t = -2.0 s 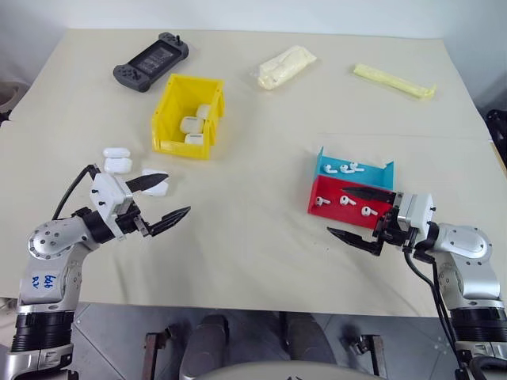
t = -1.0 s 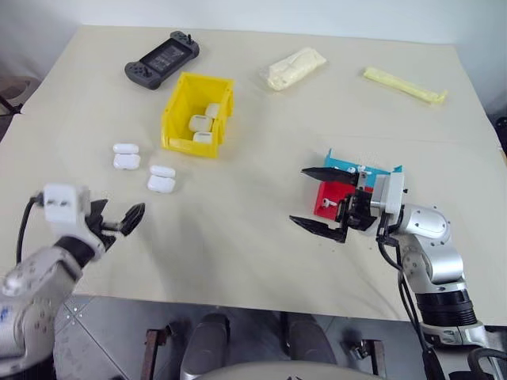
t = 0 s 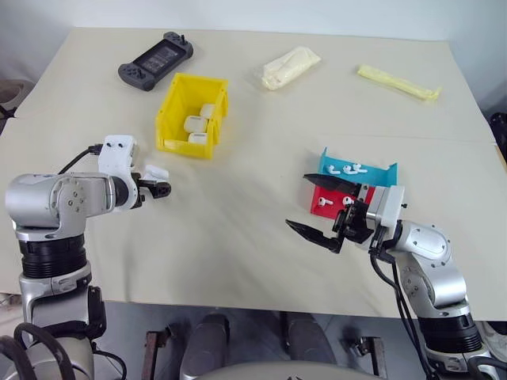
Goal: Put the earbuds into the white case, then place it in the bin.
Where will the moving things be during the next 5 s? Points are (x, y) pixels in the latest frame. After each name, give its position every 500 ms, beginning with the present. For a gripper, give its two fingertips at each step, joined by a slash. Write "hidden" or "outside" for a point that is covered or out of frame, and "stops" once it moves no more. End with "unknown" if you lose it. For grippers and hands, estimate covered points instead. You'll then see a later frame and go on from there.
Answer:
white earbud charging case: (156, 180) (164, 177) (171, 179) (174, 181) (178, 184) (220, 188) (177, 207) (170, 218) (170, 218) (172, 218) (223, 214)
left gripper: (143, 184)/(170, 188) (152, 180)/(182, 184) (159, 181)/(189, 184) (164, 181)/(192, 188) (171, 181)/(196, 193) (213, 177)/(235, 201) (175, 194)/(188, 217) (170, 206)/(176, 236) (168, 204)/(171, 235) (168, 207)/(172, 234) (221, 203)/(228, 235)
right gripper: (303, 177)/(285, 220) (297, 173)/(280, 218) (296, 174)/(279, 218) (299, 174)/(282, 218) (304, 173)/(287, 217) (330, 171)/(307, 213) (340, 174)/(314, 216) (331, 172)/(308, 216) (325, 174)/(303, 219) (318, 179)/(298, 224) (331, 189)/(317, 236)

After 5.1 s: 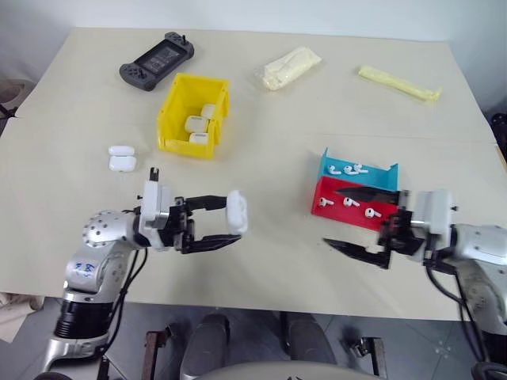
white earbud charging case: (236, 213) (289, 206) (298, 216) (301, 230) (299, 228) (298, 226) (296, 226) (298, 223) (295, 215) (290, 208) (287, 202)
white earbud: (372, 213) (375, 213) (377, 213) (379, 212) (378, 211) (378, 211) (379, 211) (379, 211) (369, 200) (332, 177) (312, 168)
left gripper: (234, 202)/(242, 236) (283, 197)/(296, 234) (293, 204)/(305, 244) (297, 215)/(307, 259) (295, 213)/(305, 256) (293, 212)/(304, 254) (292, 212)/(302, 253) (293, 209)/(304, 251) (290, 203)/(303, 243) (285, 199)/(298, 237) (282, 194)/(296, 231)
right gripper: (335, 191)/(322, 239) (388, 204)/(373, 243) (383, 196)/(371, 228) (381, 199)/(372, 223) (378, 201)/(371, 220) (376, 204)/(371, 217) (378, 206)/(375, 218) (378, 208)/(376, 215) (368, 194)/(364, 204) (334, 167)/(327, 178) (315, 155)/(307, 167)

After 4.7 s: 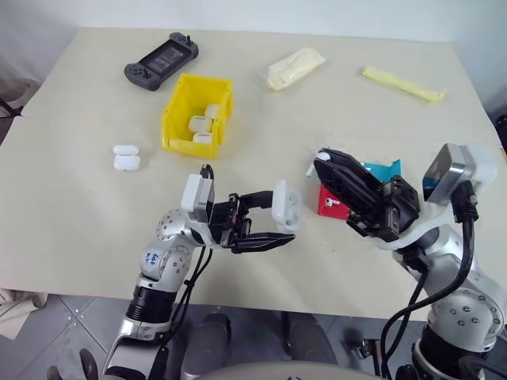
white earbud charging case: (287, 207) (287, 198) (288, 196) (290, 201) (294, 198) (279, 197) (271, 198) (277, 196) stops
white earbud: (318, 162) (308, 172) (301, 180) (299, 185) (301, 186) (284, 189) (276, 189) (281, 186) stops
left gripper: (282, 198)/(295, 236) (283, 192)/(297, 227) (284, 191)/(298, 225) (286, 196)/(299, 230) (289, 192)/(303, 227) (274, 191)/(287, 225) (267, 191)/(280, 223) (273, 189)/(286, 220) (274, 188)/(289, 220) stops
right gripper: (322, 149)/(314, 161) (311, 159)/(303, 172) (303, 168)/(295, 181) (300, 173)/(292, 187) (326, 164)/(312, 198) (410, 187)/(386, 224) (427, 191)/(404, 219) (381, 163)/(366, 189) (364, 156)/(353, 178) (364, 159)/(357, 179) (363, 162)/(359, 179)

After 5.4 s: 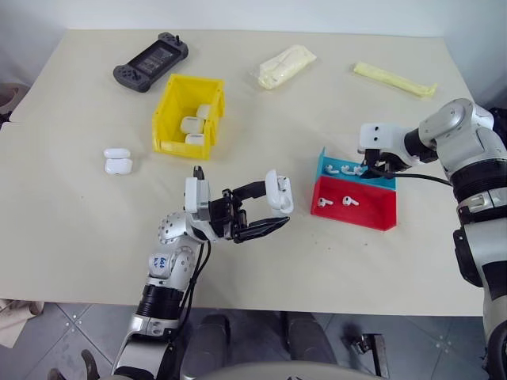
white earbud charging case: (279, 193) (280, 193) (280, 193) (282, 191) (287, 188) (293, 182) (298, 176) (300, 172) (301, 169) (282, 188) (275, 200)
white earbud: (283, 184) (283, 184) (283, 184) (286, 182) (290, 180) (297, 173) (301, 168) (304, 165) (305, 161) (286, 180) (279, 193)
white earbud: (360, 170) (359, 169) (358, 169) (370, 169) (370, 170) (337, 170) (317, 170) (308, 173) (306, 174) (286, 195) (279, 209)
left gripper: (275, 187)/(290, 218) (275, 187)/(290, 218) (275, 187)/(290, 218) (278, 184)/(292, 217) (282, 182)/(296, 215) (288, 177)/(303, 209) (292, 172)/(307, 203) (294, 170)/(309, 199) (296, 168)/(311, 196) (277, 180)/(287, 212) (271, 188)/(277, 221)
right gripper: (363, 164)/(360, 177) (359, 165)/(356, 175) (356, 165)/(353, 174) (368, 165)/(365, 174) (369, 165)/(366, 175) (338, 159)/(334, 167) (319, 155)/(315, 161) (311, 158)/(306, 164) (310, 160)/(305, 166) (346, 183)/(341, 190) (359, 199)/(355, 206)

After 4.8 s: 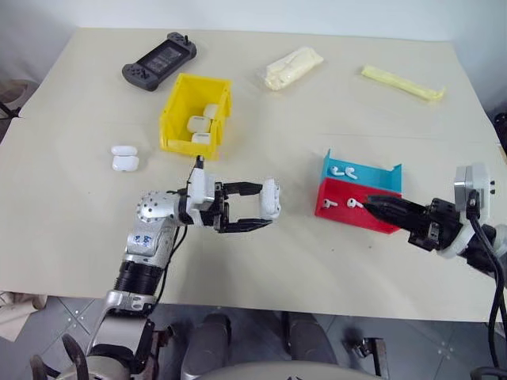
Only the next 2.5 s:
white earbud charging case: (270, 199) (283, 201) (295, 203) (202, 168) (181, 88) (191, 116)
white earbud: (275, 192) (286, 194) (298, 196) (200, 162) (178, 82) (189, 113)
white earbud: (275, 208) (286, 210) (298, 211) (207, 172) (187, 91) (196, 119)
left gripper: (266, 188)/(273, 221) (278, 188)/(284, 222) (290, 188)/(295, 222) (191, 165)/(214, 180) (170, 89)/(196, 100) (165, 95)/(196, 115)
right gripper: (368, 197)/(363, 205) (347, 201)/(343, 207) (327, 206)/(323, 210) (369, 180)/(342, 220) (358, 188)/(334, 226) (355, 182)/(331, 222)

